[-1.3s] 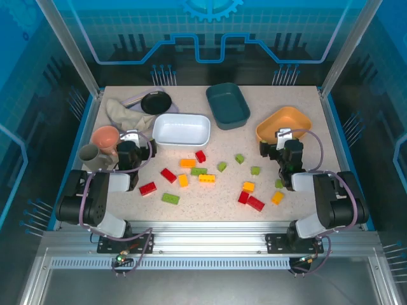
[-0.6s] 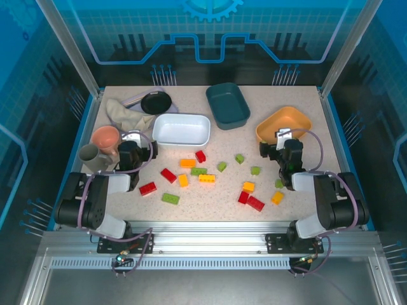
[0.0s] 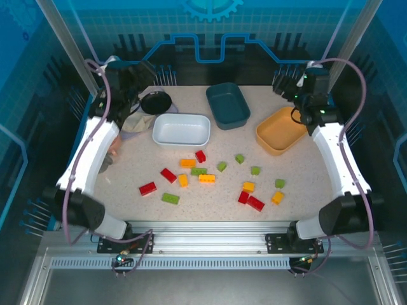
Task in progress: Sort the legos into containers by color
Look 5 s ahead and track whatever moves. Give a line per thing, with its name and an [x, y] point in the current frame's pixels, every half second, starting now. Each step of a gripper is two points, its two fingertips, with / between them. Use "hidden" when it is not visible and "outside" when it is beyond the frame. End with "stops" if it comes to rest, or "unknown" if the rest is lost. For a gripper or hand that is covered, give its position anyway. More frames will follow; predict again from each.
white container: [181, 130] [183, 130] [185, 130] [188, 130] [193, 126] [199, 123] stops
dark teal container: [228, 106] [228, 106] [228, 106] [228, 106] [229, 106] [230, 106] [230, 105] [236, 112] [241, 119] [240, 123] [238, 123]
orange container: [283, 130] [283, 130] [283, 130] [283, 130] [280, 129] [277, 127] [272, 123] [274, 124] [278, 129] stops
robot's left gripper: [131, 86]/[148, 69] [179, 121]/[186, 109] [186, 124]/[190, 115] [198, 120]/[200, 118] [211, 116]/[215, 112] [208, 120]/[218, 112] [208, 120]/[218, 113] [209, 118]/[218, 113] [213, 122]/[223, 118] [215, 122]/[228, 120] [202, 110]/[209, 106]
robot's right gripper: [280, 80]/[299, 88] [247, 115]/[261, 121] [247, 114]/[260, 120] [254, 121]/[268, 128] [255, 121]/[271, 130] [250, 114]/[265, 123] [248, 114]/[260, 120] [251, 128]/[259, 129] [255, 136]/[260, 136] [256, 137]/[261, 137] [252, 137]/[261, 137]

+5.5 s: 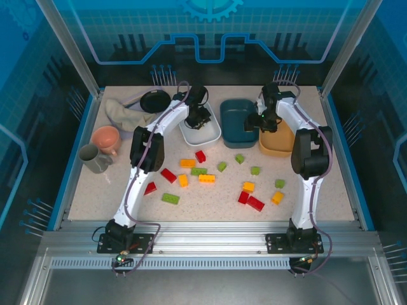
small green lego brick: [280, 184] [280, 184] [280, 184] [280, 184] [280, 184] [279, 184] hidden [273, 132] stops
robot's left gripper: [202, 126]/[206, 123] [213, 124]/[216, 122] [205, 132]/[209, 130] [200, 122]/[214, 116] [193, 166]/[212, 161] [195, 166]/[213, 160] [198, 166]/[216, 161] [209, 144]/[227, 138] [188, 151]/[206, 142] [158, 180]/[169, 168] [164, 181]/[172, 171]
robot's right gripper: [247, 131]/[262, 132] [245, 125]/[259, 127] [251, 124]/[266, 125] [267, 141]/[285, 147] [269, 172]/[286, 179] [271, 181]/[285, 187] [276, 173]/[282, 175] [270, 131]/[276, 133] [267, 122]/[281, 127] [218, 170]/[231, 163] [215, 176]/[228, 168]

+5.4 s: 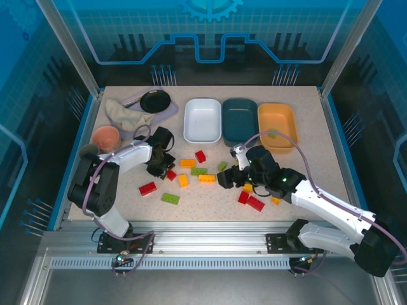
long red lego brick: [169, 173] [181, 159] [193, 145] [205, 130] stops
small yellow lego brick: [277, 198] [277, 198] [277, 198] [277, 198] [268, 174] [259, 149] [249, 136] [239, 131] hidden hidden hidden
long red lego brick: [148, 189] [148, 189] [148, 189] [148, 189] [148, 189] [148, 189] [148, 189] [148, 189] [148, 188] [148, 186] [150, 169]
robot's left gripper: [166, 175]/[170, 171] [192, 124]/[197, 121] [202, 126]/[207, 123] [202, 128]/[217, 121] [196, 147]/[212, 139] [184, 155]/[200, 146] [173, 160]/[190, 150] [138, 192]/[153, 172] [149, 198]/[151, 176] [148, 193]/[147, 180] [148, 188]/[148, 185]
robot's right gripper: [219, 175]/[232, 168] [246, 138]/[263, 141] [269, 154]/[286, 163] [276, 184]/[290, 195] [273, 196]/[281, 203] [268, 162]/[273, 165] [239, 129]/[244, 131] [224, 127]/[241, 129] [204, 170]/[218, 164] [202, 173]/[215, 166] [200, 171]/[213, 165]

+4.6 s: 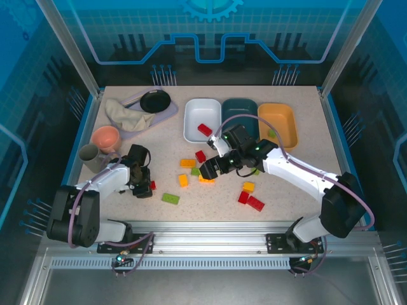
long red lego brick: [148, 186] [151, 164] [166, 139] [199, 118] [206, 112] [211, 118] stops
small green lego brick: [255, 170] [255, 170] [255, 170] [255, 170] [255, 170] [255, 170] [255, 170] [259, 162] [267, 152] [279, 143] [279, 144]
robot's left gripper: [148, 193]/[147, 181] [148, 185]/[148, 181] [168, 129]/[170, 124] [196, 120]/[200, 117] [204, 114]/[207, 111] [203, 118]/[213, 110] [194, 133]/[209, 121] [180, 166]/[194, 154] [189, 171]/[204, 162] [200, 174]/[217, 168] [191, 161]/[206, 154]
robot's right gripper: [201, 173]/[215, 167] [201, 170]/[214, 164] [220, 141]/[234, 141] [229, 135]/[244, 137] [237, 146]/[253, 149] [249, 159]/[267, 164] [247, 168]/[263, 170] [251, 169]/[258, 169] [269, 144]/[275, 145] [272, 140]/[284, 142] [259, 130]/[275, 132]

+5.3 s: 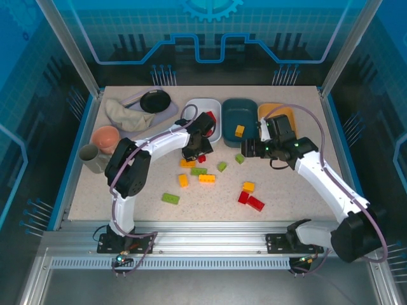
small red lego brick: [200, 156] [200, 157] [203, 156] [206, 155] [206, 155] [206, 156] [203, 157] hidden [201, 117] stops
robot's left gripper: [192, 158]/[205, 152] [192, 157]/[203, 153] [197, 155]/[200, 154] [193, 129]/[199, 126] [194, 157]/[210, 151] [197, 161]/[209, 156] [199, 157]/[206, 154] [191, 115]/[197, 112] [196, 118]/[202, 115] [191, 116]/[203, 109] [134, 175]/[149, 160]
robot's right gripper: [245, 148]/[260, 148] [244, 152]/[259, 152] [241, 153]/[256, 153] [235, 149]/[249, 149] [236, 153]/[250, 153] [236, 153]/[250, 153] [237, 152]/[250, 153] [232, 146]/[245, 147] [230, 141]/[243, 143] [212, 154]/[226, 151] [173, 200]/[183, 187]

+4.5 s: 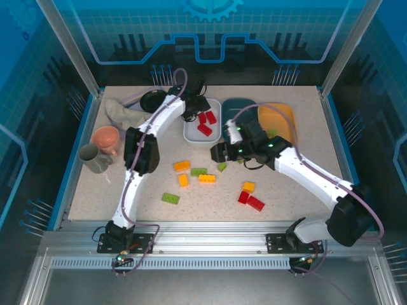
long green lego brick: [170, 198] [170, 198] [170, 198] [170, 198] hidden hidden [266, 122] [273, 119] stops
robot's left gripper: [191, 116]/[204, 109] [135, 174]/[150, 159] [112, 207]/[126, 188] [110, 209]/[124, 190] [120, 200]/[134, 182] [160, 167]/[175, 155] [193, 145]/[208, 134] [193, 147]/[209, 137] [168, 162]/[185, 152] [170, 167]/[188, 155] [177, 172]/[186, 152]
robot's right gripper: [213, 153]/[227, 151] [173, 200]/[183, 187] [168, 206]/[177, 192] [170, 203]/[177, 192] [172, 196]/[175, 191] [219, 134]/[225, 132] [259, 116]/[265, 117] [266, 119]/[277, 123] [246, 112]/[262, 113] [221, 156]/[237, 153] [219, 155]/[235, 152]

